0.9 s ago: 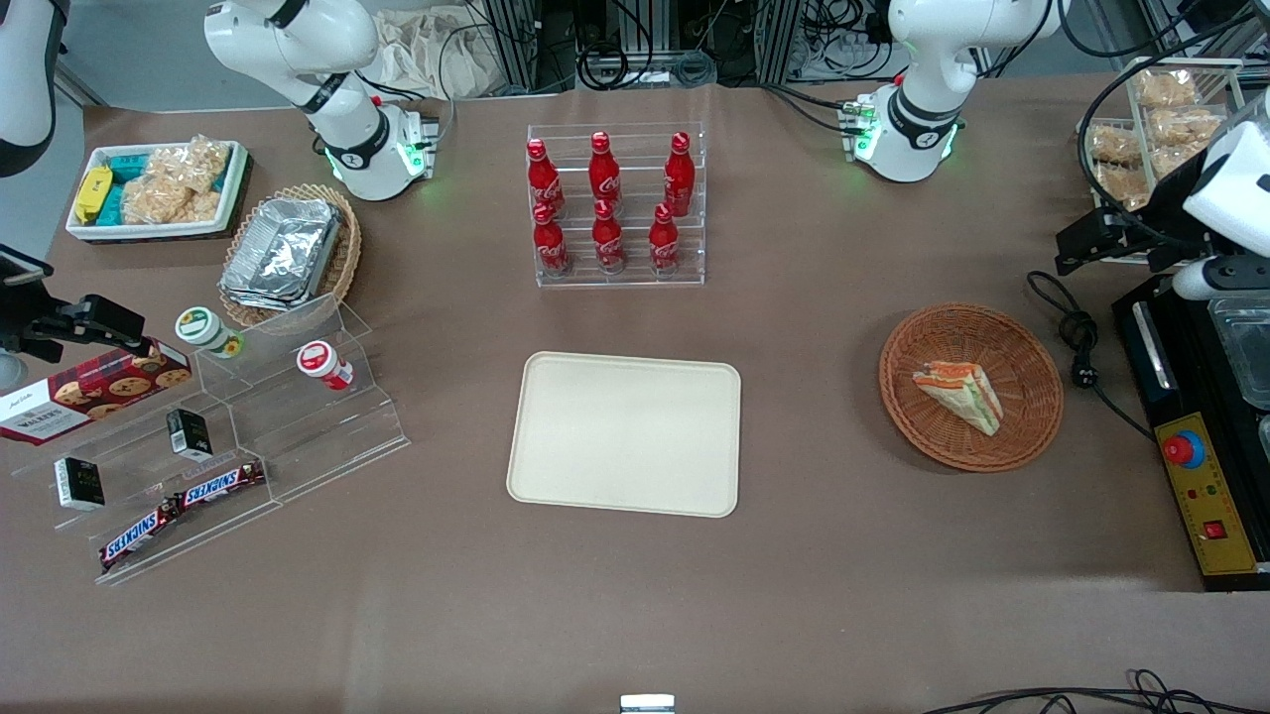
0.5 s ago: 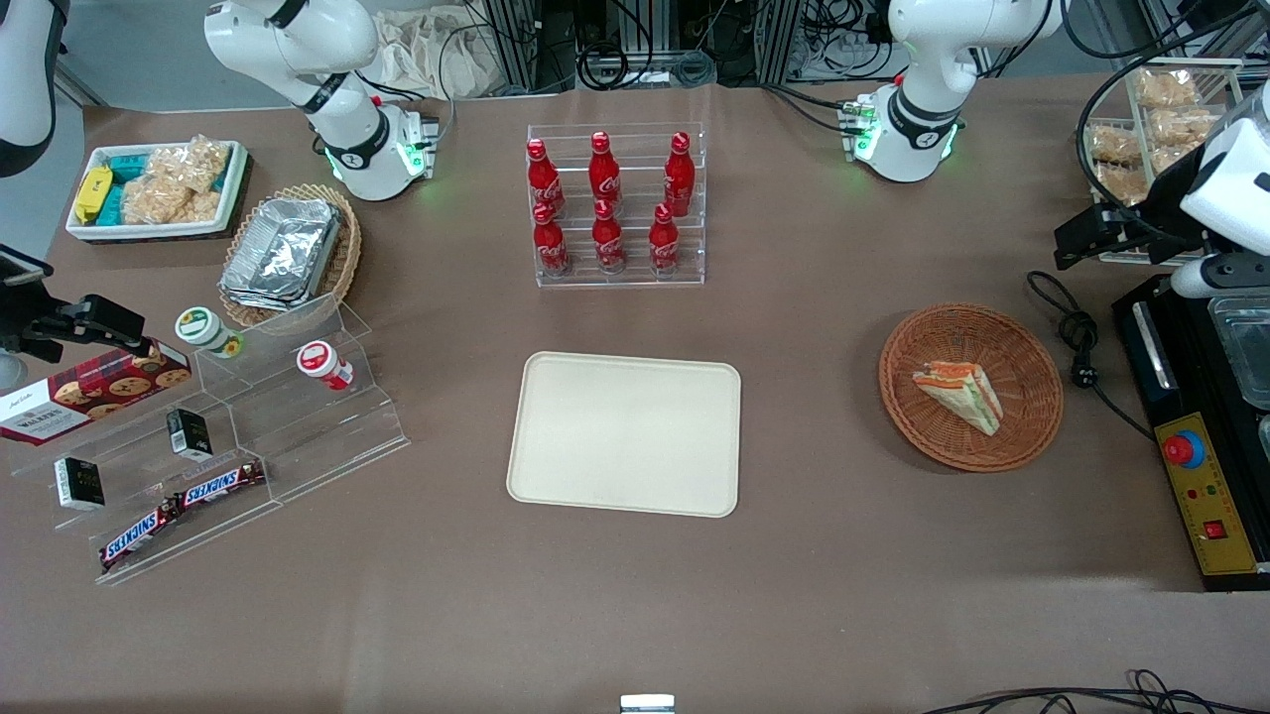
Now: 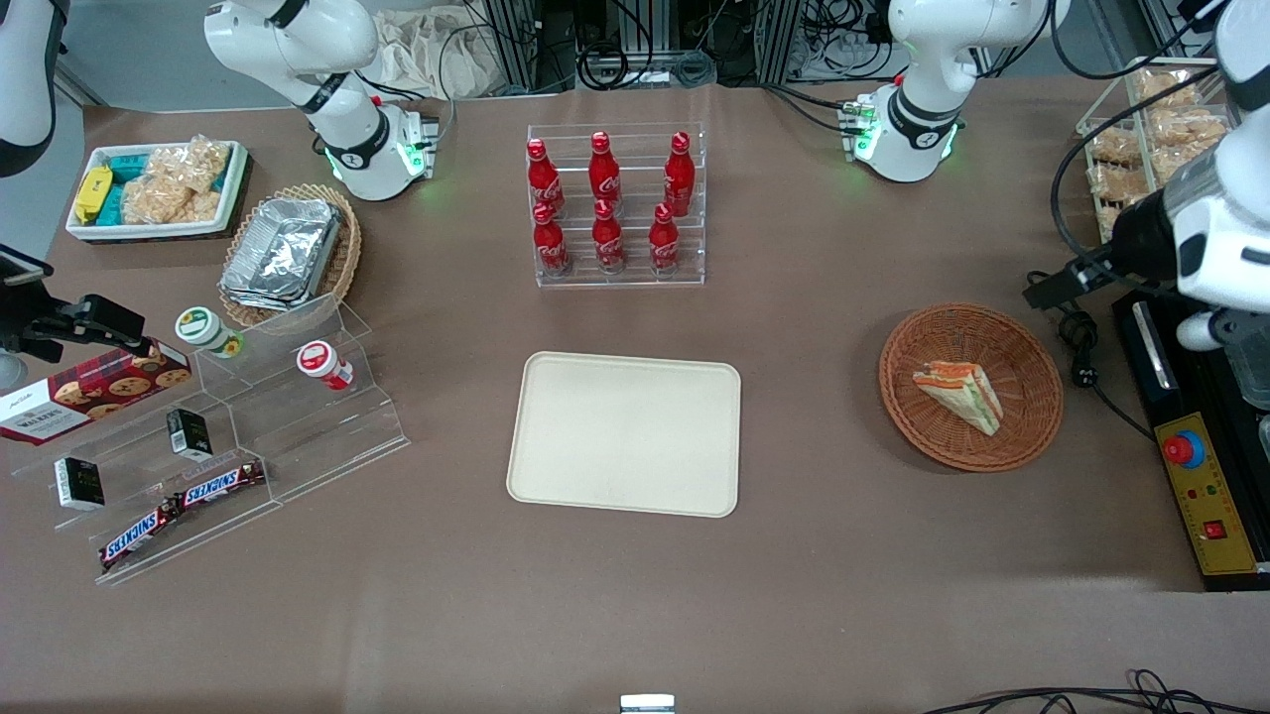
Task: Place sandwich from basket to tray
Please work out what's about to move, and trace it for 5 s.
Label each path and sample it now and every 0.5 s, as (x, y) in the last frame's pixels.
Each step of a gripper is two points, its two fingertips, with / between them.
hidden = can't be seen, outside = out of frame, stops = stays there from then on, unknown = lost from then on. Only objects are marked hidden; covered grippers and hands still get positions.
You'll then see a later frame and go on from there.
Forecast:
triangular wrapped sandwich: (962, 393) (962, 393) (962, 393) (964, 393) (966, 393) (968, 391) (946, 379) (834, 386) (764, 420) (721, 434) (714, 434)
gripper: (1039, 314)/(1100, 277) (993, 353)/(1043, 314) (968, 380)/(1005, 343) (950, 401)/(983, 364) (959, 402)/(978, 378) (978, 393)/(985, 386) (935, 376)/(945, 372) (828, 377)/(838, 374) (740, 411)/(750, 410) (712, 424)/(722, 425) (695, 431)/(733, 433)

